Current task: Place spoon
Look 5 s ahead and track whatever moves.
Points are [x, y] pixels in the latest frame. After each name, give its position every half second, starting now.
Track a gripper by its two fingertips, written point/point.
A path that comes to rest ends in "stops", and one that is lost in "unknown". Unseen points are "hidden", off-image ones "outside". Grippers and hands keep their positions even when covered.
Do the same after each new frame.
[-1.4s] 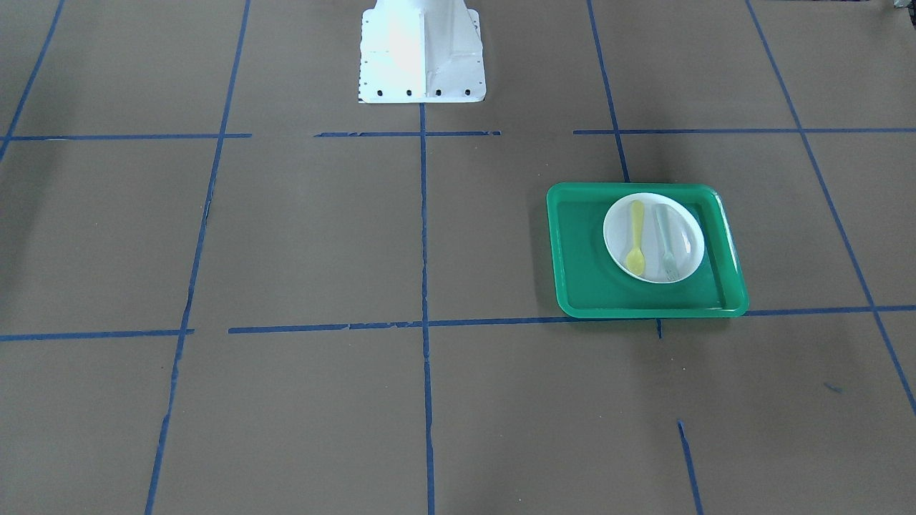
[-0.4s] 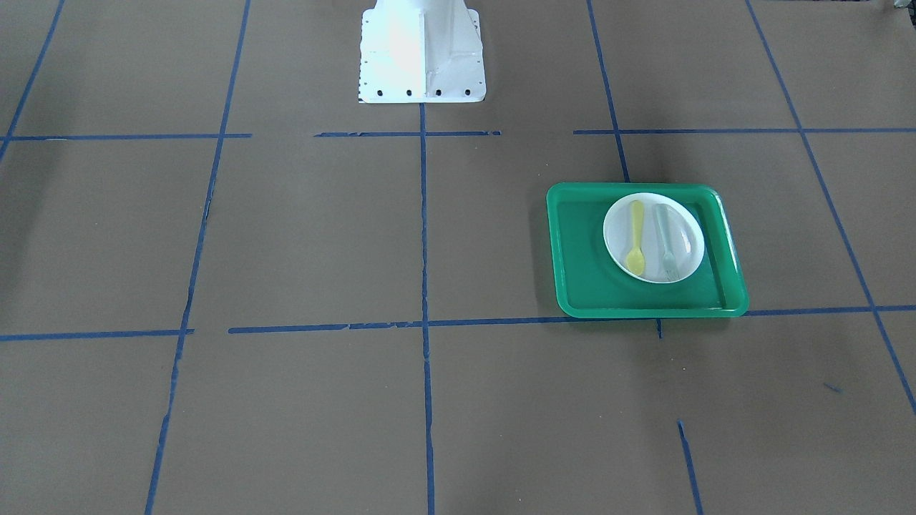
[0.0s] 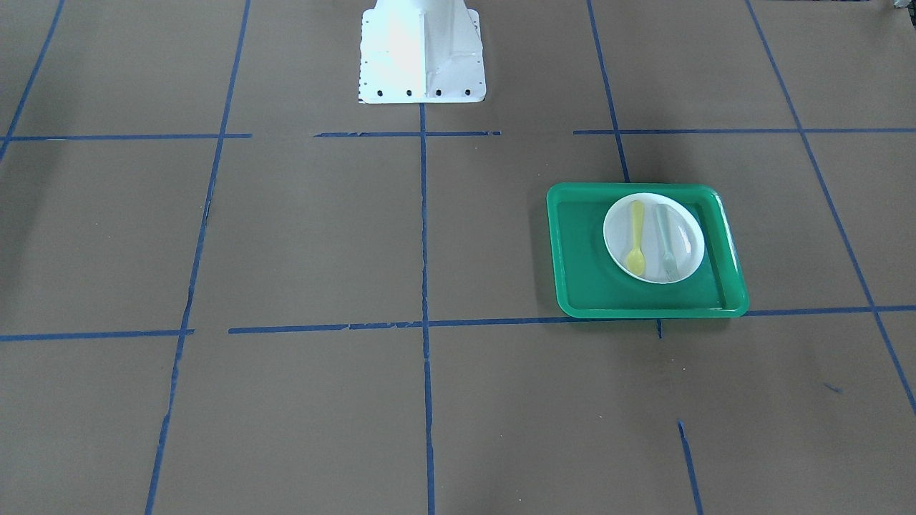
yellow plastic spoon: [635, 240] [635, 240] [635, 240] [635, 240] [635, 240] [635, 240] [636, 240] [638, 239] [626, 238] [611, 236] [601, 239]
robot's left gripper: outside [867, 243]/[816, 230] [730, 263]/[682, 254] [675, 259]/[633, 249] [661, 255]/[621, 245] [654, 252]/[618, 244] [648, 250]/[618, 243] [641, 245]/[632, 243] [637, 238]/[628, 236] [611, 240]/[603, 239] [590, 248]/[582, 249]

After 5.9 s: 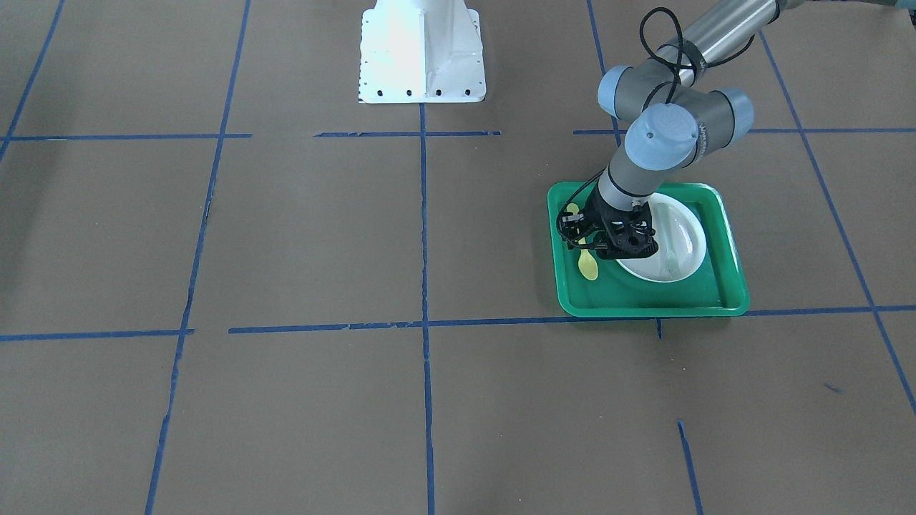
robot's left gripper: [591, 249]/[570, 250] [603, 252]/[570, 252] [686, 267]/[646, 266] [859, 258]/[802, 251] outside outside outside outside outside outside outside

